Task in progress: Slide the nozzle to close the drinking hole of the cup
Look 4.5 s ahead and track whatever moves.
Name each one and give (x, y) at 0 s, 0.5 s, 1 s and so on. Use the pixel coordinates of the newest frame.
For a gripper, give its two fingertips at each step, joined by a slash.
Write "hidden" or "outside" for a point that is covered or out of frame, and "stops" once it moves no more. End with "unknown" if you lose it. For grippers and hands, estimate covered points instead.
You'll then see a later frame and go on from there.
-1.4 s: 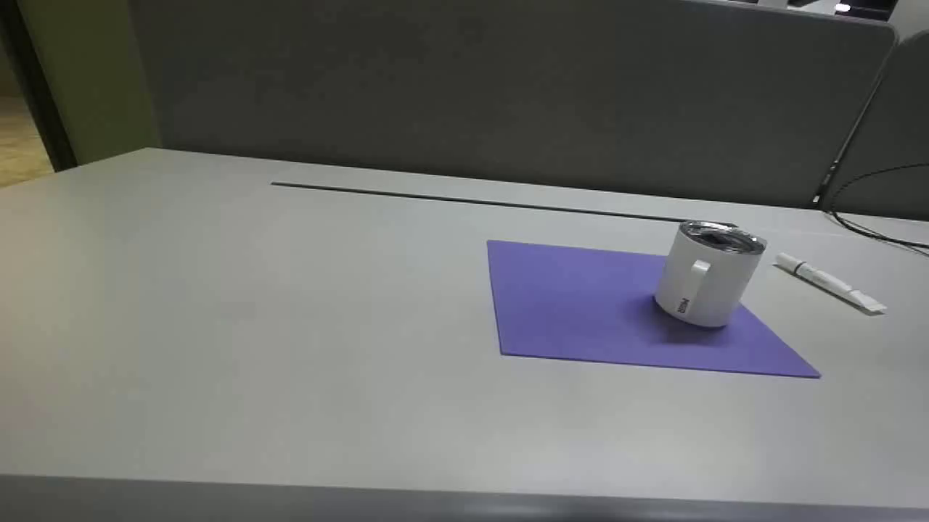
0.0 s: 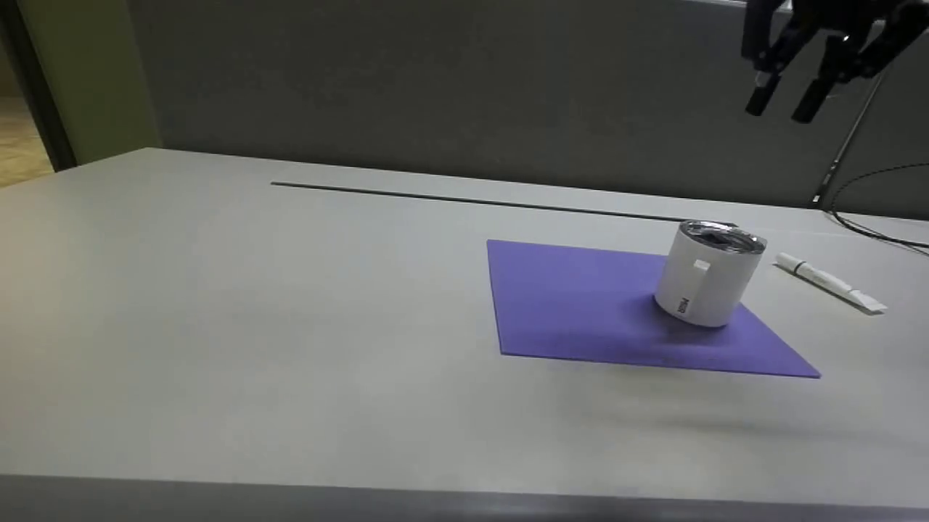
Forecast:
black robot gripper: (755, 115)/(800, 122) (753, 179)/(770, 183) (745, 217)/(753, 220) (728, 234)/(737, 236) (707, 237)/(716, 240) (695, 236)/(704, 238) (703, 207)/(711, 210) (718, 162)/(752, 167) (737, 112)/(813, 119) (752, 71)/(862, 81)

